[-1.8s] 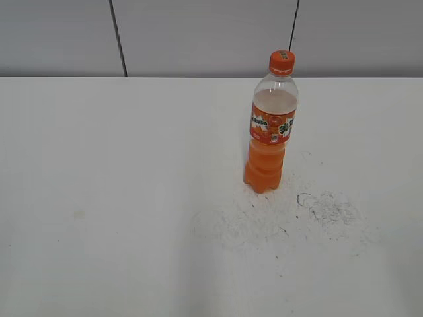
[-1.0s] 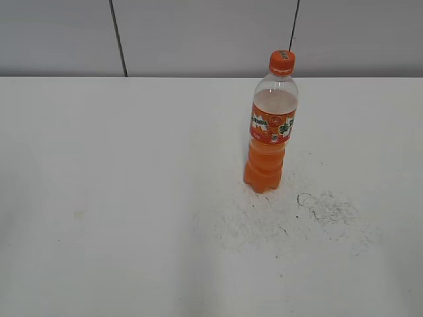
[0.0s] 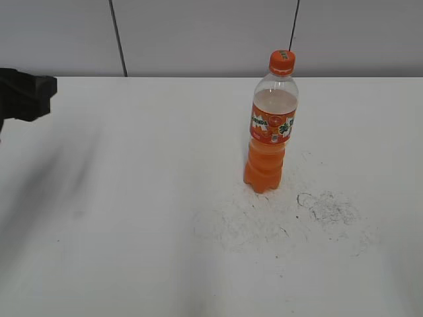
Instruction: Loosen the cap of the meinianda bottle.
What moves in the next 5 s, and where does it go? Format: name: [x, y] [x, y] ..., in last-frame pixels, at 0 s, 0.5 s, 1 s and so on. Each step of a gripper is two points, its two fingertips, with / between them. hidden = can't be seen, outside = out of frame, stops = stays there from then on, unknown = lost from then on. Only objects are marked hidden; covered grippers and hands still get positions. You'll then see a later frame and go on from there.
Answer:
robot's left gripper: [21, 78]/[55, 86] [115, 117]/[137, 129] [185, 129]/[197, 144] [203, 143]/[215, 165] [241, 152]/[251, 176] [266, 155]/[276, 181] [276, 159]/[289, 185] [277, 160]/[288, 182] stops
robot's right gripper: outside outside outside outside outside outside outside outside outside outside [369, 94]/[395, 99]

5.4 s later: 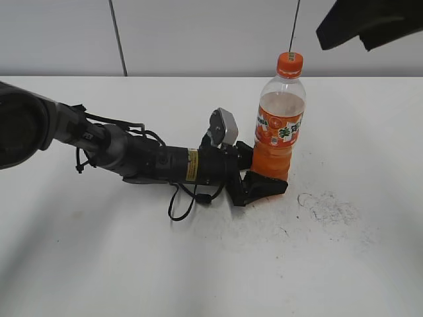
robot's right gripper: [321, 40]/[355, 40] [288, 26]/[322, 25] [273, 64]/[304, 63] [278, 67]/[294, 65] [279, 72]/[285, 62] [267, 71]/[299, 63] [275, 68]/[290, 65] [279, 75]/[286, 61] [274, 68]/[295, 68] [280, 74]/[284, 62] [269, 74]/[295, 58]

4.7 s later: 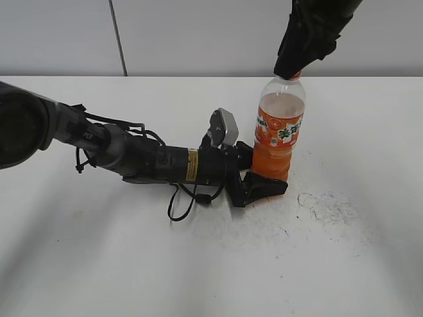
robot's right gripper: [281, 75]/[283, 62] [267, 67]/[299, 65] [278, 67]/[294, 65] [280, 74]/[282, 61] [272, 65]/[298, 64] [280, 69]/[291, 61] [278, 74]/[285, 59] [274, 65]/[302, 64] [279, 68]/[291, 61] [282, 72]/[286, 60] [286, 72]/[287, 59]

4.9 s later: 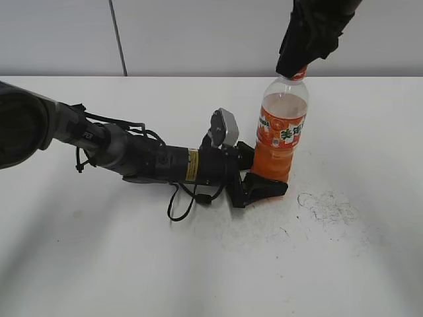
orange soda bottle: [280, 130] [278, 130] [278, 131] [278, 131] [278, 131] [278, 131] [278, 131] [278, 131] [278, 132] [274, 131] [270, 129]
orange bottle cap: [295, 65] [297, 58] [347, 34] [367, 122] [367, 178] [355, 196] [350, 198] stops
robot's left gripper: [280, 165]/[289, 188] [280, 165]/[289, 189] [280, 166]/[289, 189] [280, 166]/[289, 189] [280, 166]/[289, 189] [280, 166]/[289, 190] [280, 166]/[289, 190] [280, 166]/[289, 190] [278, 167]/[288, 194] [269, 165]/[277, 194] [249, 155]/[254, 183]
robot's right gripper: [285, 72]/[287, 59] [287, 68]/[287, 54] [326, 35]/[338, 28] [355, 125]/[370, 120] [351, 179]/[367, 175] [341, 186]/[356, 184] [339, 194]/[355, 193] [335, 195]/[359, 193] [335, 187]/[364, 185] stops

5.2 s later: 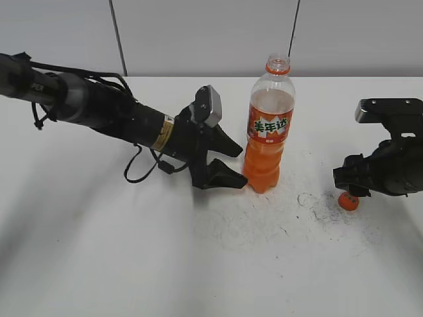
robot's left gripper: [245, 152]/[248, 181] [230, 97]/[240, 120] [184, 67]/[201, 90] [107, 76]/[137, 92] [64, 80]/[102, 90] [28, 80]/[58, 89] outside outside stops
robot's right gripper: [336, 185]/[365, 183] [339, 182]/[369, 180] [347, 170]/[378, 168] [361, 174]/[393, 171] [395, 197]/outside outside outside outside stops

